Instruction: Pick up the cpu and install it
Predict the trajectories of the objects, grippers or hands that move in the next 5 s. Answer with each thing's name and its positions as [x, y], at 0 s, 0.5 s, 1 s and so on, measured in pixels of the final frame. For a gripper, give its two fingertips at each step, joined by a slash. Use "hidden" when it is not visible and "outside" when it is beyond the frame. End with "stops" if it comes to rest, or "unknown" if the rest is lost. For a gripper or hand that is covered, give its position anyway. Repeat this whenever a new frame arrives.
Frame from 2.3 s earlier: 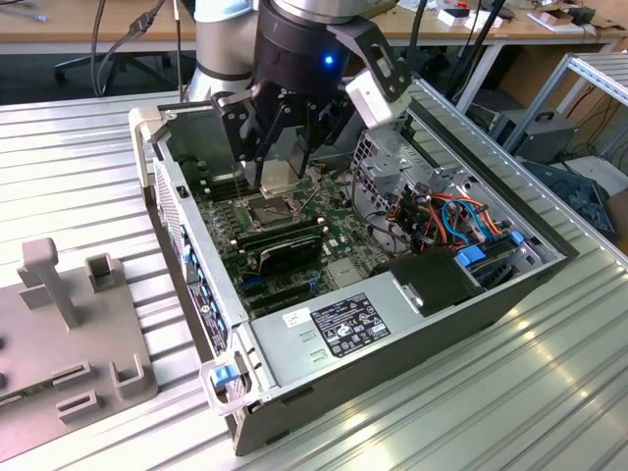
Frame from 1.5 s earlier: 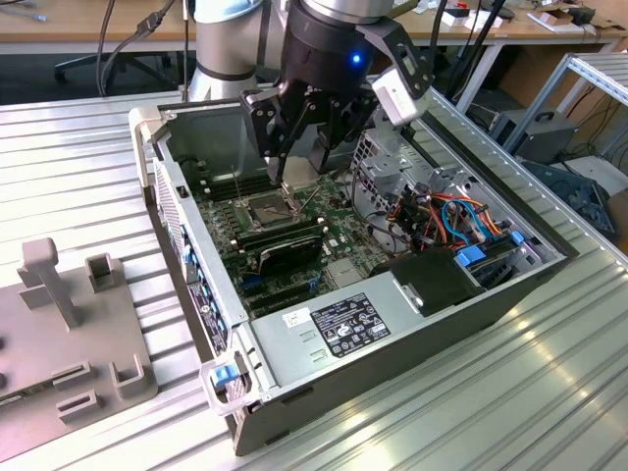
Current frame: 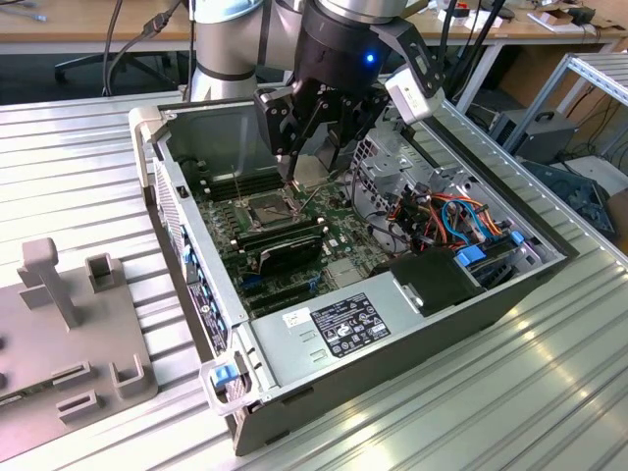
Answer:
square silver CPU: [309, 172] [306, 168] [303, 163] [300, 159] [297, 155] [293, 151] [289, 148] stops
gripper: [322, 168]/[287, 176] [322, 168]/[287, 176] [322, 168]/[287, 176] [317, 162]/[283, 169] [309, 152]/[276, 159] [301, 143]/[268, 150] stops

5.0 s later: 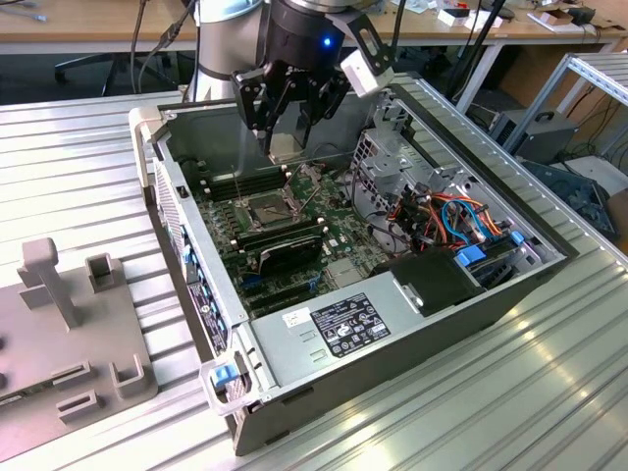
square silver CPU: [285, 148] [284, 149] [284, 151] [285, 152] [287, 154] [287, 157] [287, 158] [287, 158] [286, 161] [284, 165] [281, 169]
gripper: [297, 144]/[265, 150] [296, 145]/[265, 151] [296, 147]/[264, 153] [295, 149]/[264, 155] [300, 150]/[269, 156] [300, 153]/[270, 159] [298, 154]/[269, 160] [298, 154]/[269, 160] [298, 157]/[269, 163] [294, 160]/[266, 166] [292, 164]/[264, 170]

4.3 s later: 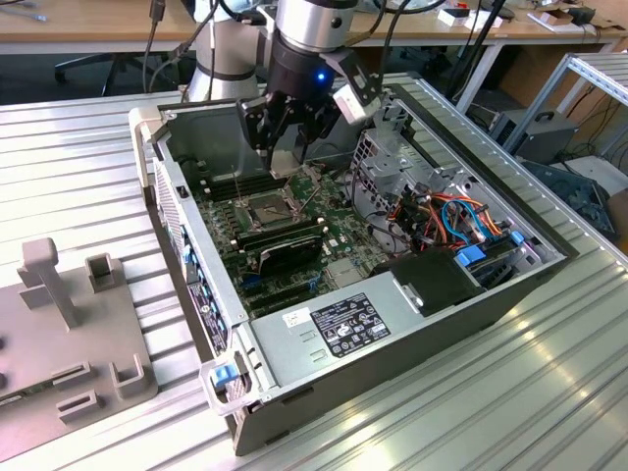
square silver CPU: [285, 164] [282, 168] [281, 172] [281, 176] stops
gripper: [296, 160]/[268, 166] [293, 163]/[265, 169] [293, 167]/[265, 173] [292, 172]/[265, 177] [291, 173]/[264, 179] stops

